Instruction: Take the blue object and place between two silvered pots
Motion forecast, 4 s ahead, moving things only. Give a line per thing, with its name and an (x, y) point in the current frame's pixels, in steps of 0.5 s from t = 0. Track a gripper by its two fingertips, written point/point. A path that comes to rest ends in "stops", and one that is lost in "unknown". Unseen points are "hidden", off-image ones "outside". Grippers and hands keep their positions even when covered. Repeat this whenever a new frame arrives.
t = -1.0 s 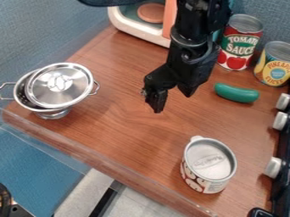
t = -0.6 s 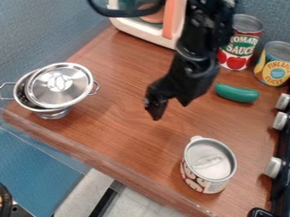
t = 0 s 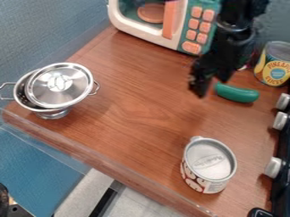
green toy cucumber: (237, 93) (236, 94) (236, 95) (237, 95) (218, 82) (183, 79) (148, 100) (128, 124) (122, 133)
black robot gripper: (201, 97)/(224, 82) (221, 101)/(242, 88) (228, 106)/(244, 93) (234, 108)/(245, 96) (215, 95)/(226, 84) (178, 92)/(190, 81) (144, 116)/(156, 103) (125, 142)/(137, 129) (119, 152)/(136, 135)

